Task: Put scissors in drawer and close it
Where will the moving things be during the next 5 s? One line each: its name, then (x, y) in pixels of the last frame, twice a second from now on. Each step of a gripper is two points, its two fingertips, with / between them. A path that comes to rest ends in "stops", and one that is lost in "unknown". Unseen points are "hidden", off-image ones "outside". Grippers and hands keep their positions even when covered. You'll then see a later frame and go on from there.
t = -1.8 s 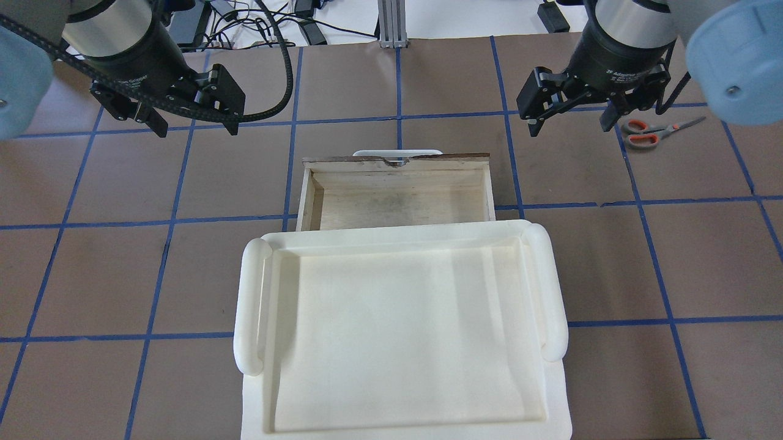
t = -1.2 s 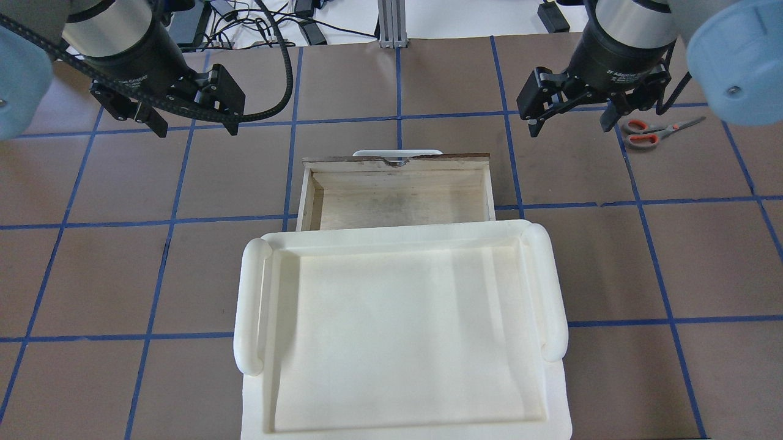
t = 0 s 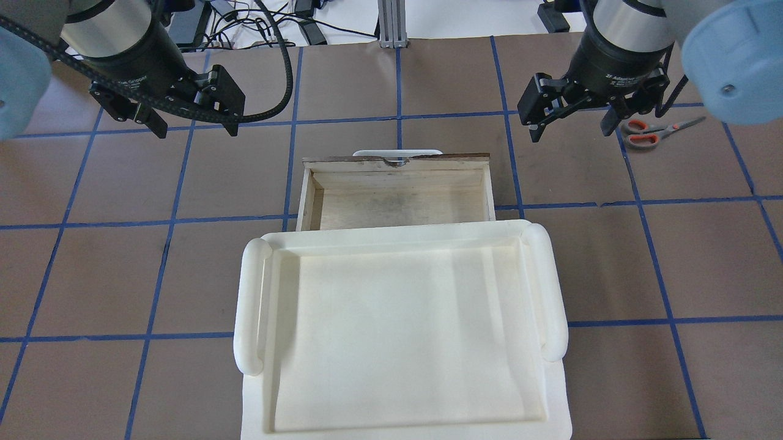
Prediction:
robot's right gripper: (536, 137)/(601, 131) (537, 135)/(602, 130) (554, 128)/(612, 110) (610, 127)/(650, 96) (664, 121)/(678, 79) (692, 137)/(688, 96) (698, 147)/(693, 108) (697, 141)/(686, 102) (684, 142)/(668, 105) (680, 138)/(662, 104) (676, 141)/(659, 107)

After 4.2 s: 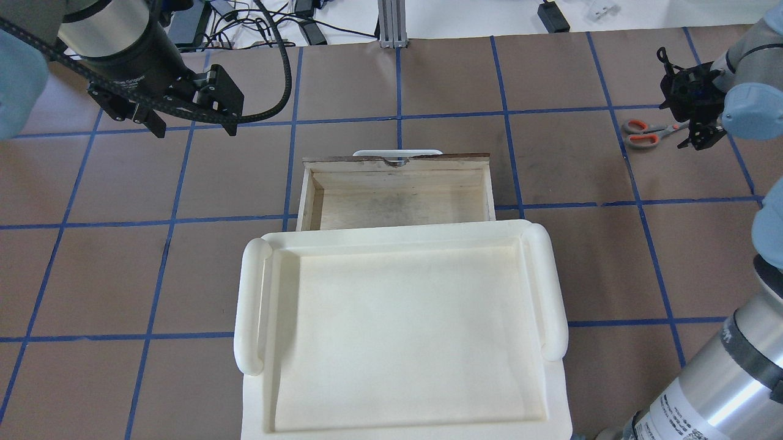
orange and grey scissors: (657, 132) (657, 132) (657, 132) (657, 132) (658, 133) (662, 131) (670, 119) (643, 85) (562, 88) (470, 119) (412, 158)
robot's right gripper: (681, 141)/(664, 105) (679, 138)/(661, 105) (674, 143)/(659, 109) (674, 144)/(659, 111) (670, 142)/(660, 118) (672, 135)/(666, 123) (683, 110)/(678, 97) (660, 83)/(656, 69) (578, 88)/(578, 72) (471, 133)/(475, 117) (420, 172)/(423, 155)

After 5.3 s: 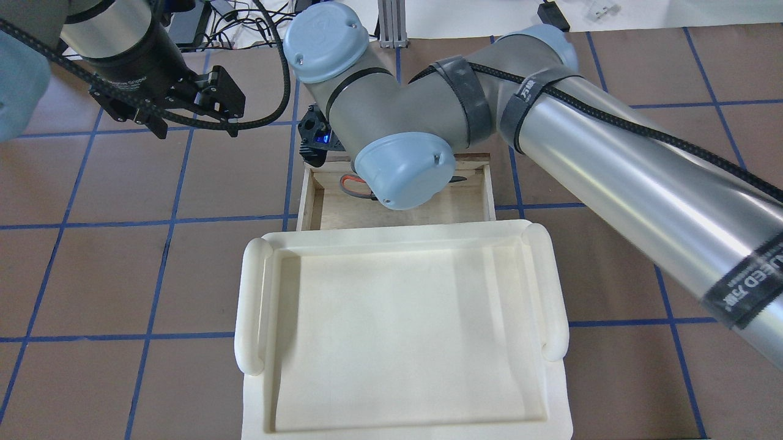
orange and grey scissors: (394, 182) (389, 194) (389, 200) (389, 205) stops
robot's left gripper: (168, 134)/(233, 131) (168, 134)/(233, 131) (168, 134)/(233, 131) (170, 136)/(235, 133) (191, 120)/(251, 114) (275, 119)/(330, 109) (344, 122)/(393, 117) (364, 137)/(409, 135) (370, 147)/(413, 147) (375, 159)/(417, 160) (375, 164)/(418, 166)
robot's right gripper: (402, 190)/(404, 174) (397, 202)/(398, 186) (395, 205)/(397, 181) (409, 182)/(420, 135) (442, 138)/(482, 104) (509, 136)/(566, 121) (538, 128)/(600, 116) (540, 119)/(603, 108) (544, 119)/(608, 108) (546, 124)/(609, 112) (548, 124)/(611, 113)

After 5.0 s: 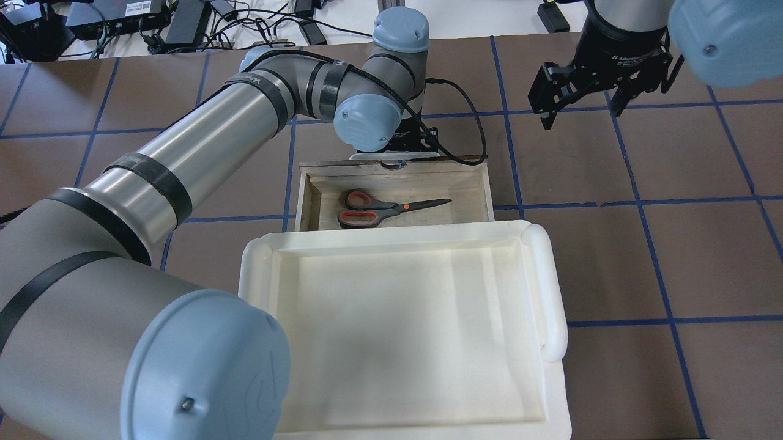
wooden drawer with white handle: (394, 199) (394, 212) (394, 225) (394, 240) (395, 258) (395, 270) hidden hidden hidden hidden hidden
robot's left gripper: (375, 165)/(418, 167) (378, 169)/(422, 170) (377, 178)/(423, 180) (369, 196)/(415, 199) (366, 219)/(414, 225) (361, 242)/(409, 248) (360, 245)/(408, 251) (365, 207)/(414, 212) (357, 153)/(408, 156) (340, 140)/(395, 142) (254, 144)/(315, 144)

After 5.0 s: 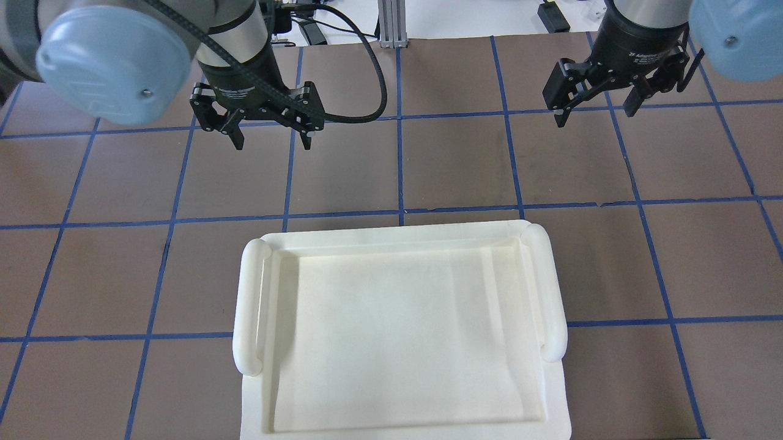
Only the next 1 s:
robot's left gripper: (247, 145)/(308, 144) (192, 125)/(253, 120) (197, 148)/(260, 139)

